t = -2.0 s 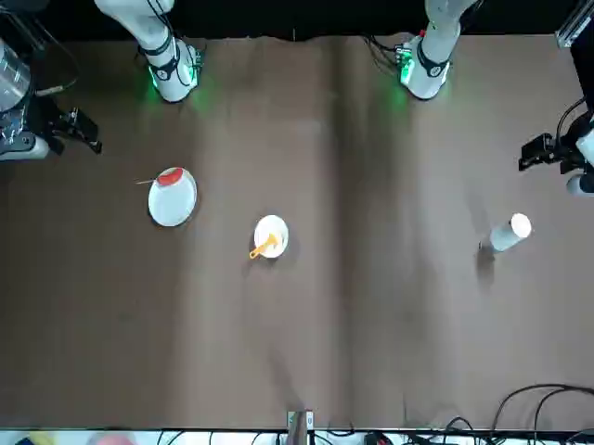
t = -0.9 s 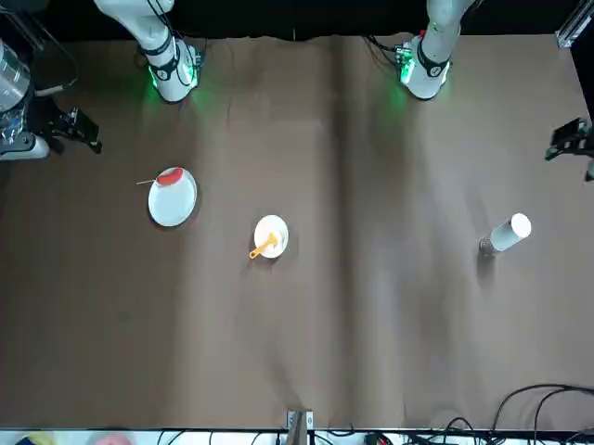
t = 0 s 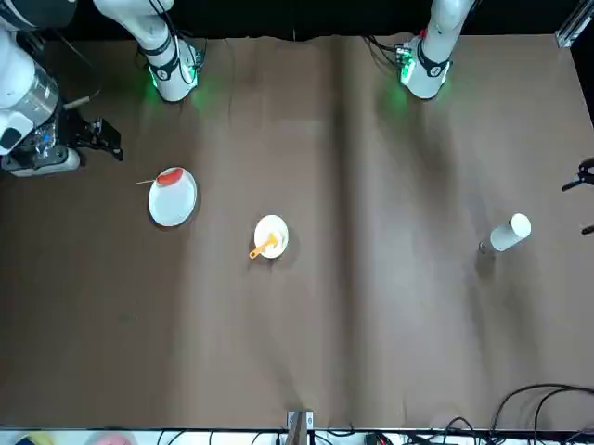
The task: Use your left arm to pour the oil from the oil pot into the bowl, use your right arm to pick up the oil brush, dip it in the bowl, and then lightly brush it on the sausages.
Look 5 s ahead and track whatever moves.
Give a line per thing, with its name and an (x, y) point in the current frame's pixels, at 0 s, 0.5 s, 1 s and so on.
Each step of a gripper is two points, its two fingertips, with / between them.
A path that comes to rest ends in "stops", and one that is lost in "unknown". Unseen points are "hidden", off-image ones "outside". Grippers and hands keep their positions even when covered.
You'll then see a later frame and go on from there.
left gripper: (121, 160)/(122, 153) (133, 182)/(135, 174) (137, 193)/(139, 186) (108, 184)/(111, 177) (100, 170)/(102, 162) stops
right gripper: (562, 189)/(582, 233) (558, 205)/(574, 249) (536, 209)/(547, 248) (522, 208)/(530, 246) (515, 208)/(522, 246) (505, 212)/(513, 249) (499, 215)/(505, 250) (497, 218)/(502, 245) (497, 220)/(502, 243) (497, 222)/(501, 245) (495, 225)/(497, 249)

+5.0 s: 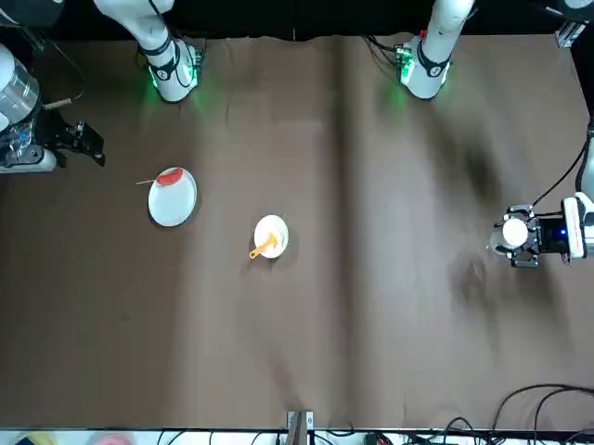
white-capped oil bottle: (509, 236) (482, 237) (442, 229) (404, 215) (361, 207) (328, 209) (312, 217) (307, 222) (303, 224) (304, 225) (317, 236)
left gripper: (102, 167)/(105, 159) (102, 166)/(105, 159) (107, 165)/(110, 157) (123, 161)/(125, 154) (139, 167)/(141, 160) (162, 174)/(163, 167) (182, 178)/(183, 171) (201, 185)/(201, 179) (221, 198)/(221, 192) (232, 209)/(232, 203) (243, 217)/(242, 210)
right gripper: (495, 225)/(497, 249) (472, 224)/(471, 250) (435, 215)/(431, 242) (399, 201)/(397, 227) (357, 193)/(357, 220) (321, 195)/(325, 221) (302, 206)/(310, 230) (294, 214)/(306, 236) (291, 217)/(302, 239) (292, 218)/(302, 240) (307, 226)/(315, 251)

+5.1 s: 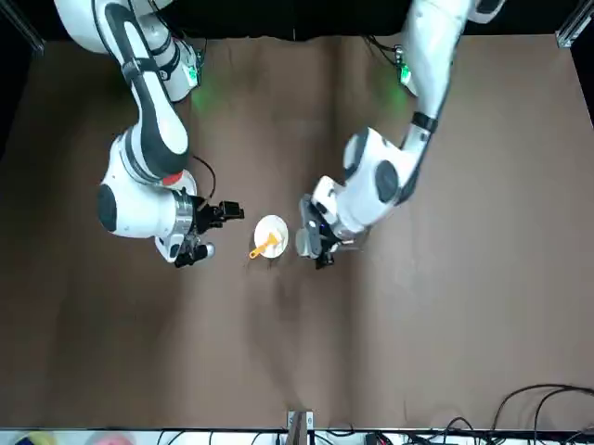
white-capped oil bottle: (319, 237) (345, 239) (372, 236) (408, 241) (446, 245) (476, 241) (506, 236) stops
orange oil brush: (266, 245) (266, 245) (266, 245) (266, 245) (266, 245) (266, 245) (266, 245) (266, 245) (265, 243) (256, 245) (221, 226)
left gripper: (244, 218)/(243, 211) (241, 239)/(247, 228) (232, 268)/(245, 252) (238, 278)/(248, 264) (245, 272)/(253, 261) (250, 265)/(255, 257) (254, 258)/(258, 252) (256, 255)/(258, 251) (257, 251)/(258, 247) (249, 252)/(248, 247) (212, 237)/(210, 231)
right gripper: (309, 227)/(316, 252) (340, 225)/(340, 252) (367, 222)/(363, 248) (402, 226)/(396, 253) (437, 231)/(434, 256) (465, 228)/(467, 252) (494, 225)/(500, 248) (496, 225)/(503, 248) (493, 224)/(501, 246) (497, 217)/(510, 251) (505, 213)/(520, 248)

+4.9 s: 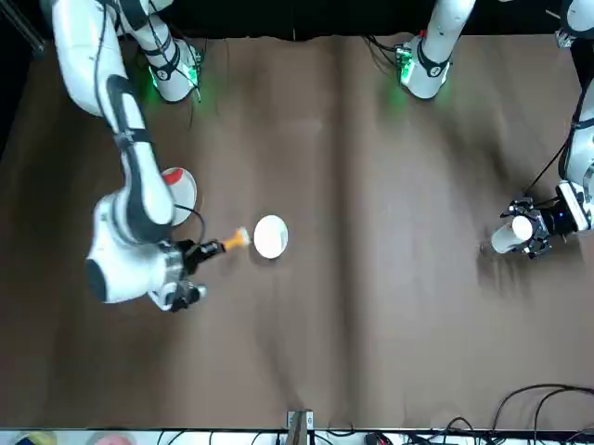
orange oil brush: (235, 241) (182, 185) (176, 182) (168, 185) (156, 200) (154, 215) (183, 207) (207, 202) (231, 196) (249, 195) (259, 200)
red sausage on a stick: (167, 177) (167, 177) (166, 178) (160, 182) (156, 185) (156, 186) (156, 186) (156, 186) (156, 186) hidden hidden
left gripper: (226, 249)/(224, 244) (177, 202)/(172, 197) (174, 196)/(168, 192) (168, 198)/(162, 194) (156, 213)/(150, 210) (152, 228)/(147, 224) (178, 219)/(173, 215) (198, 212)/(195, 207) (219, 205)/(218, 200) (239, 202)/(239, 197) (248, 205)/(248, 200)
right gripper: (500, 216)/(515, 251) (519, 206)/(534, 239) (549, 191)/(562, 230) (538, 179)/(546, 225) (501, 169)/(503, 200) (463, 158)/(463, 168) (442, 149)/(446, 160) (445, 154)/(449, 164) (451, 159)/(455, 169) (474, 166)/(477, 175) (488, 159)/(490, 167)

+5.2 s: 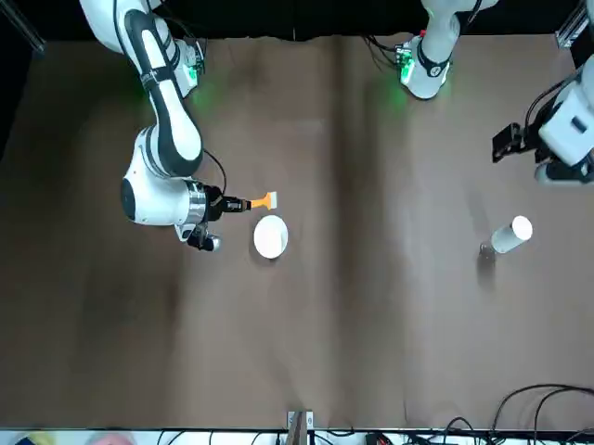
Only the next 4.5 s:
orange oil brush: (263, 202) (265, 215) (264, 231) (264, 241) (266, 245) stops
left gripper: (251, 207)/(251, 202) (254, 220)/(254, 215) (252, 236)/(253, 230) (249, 246)/(251, 240) (245, 250)/(249, 242) (204, 236)/(206, 230) (170, 206)/(172, 200) (140, 173)/(142, 167) (128, 150)/(130, 143) (122, 156)/(124, 148)

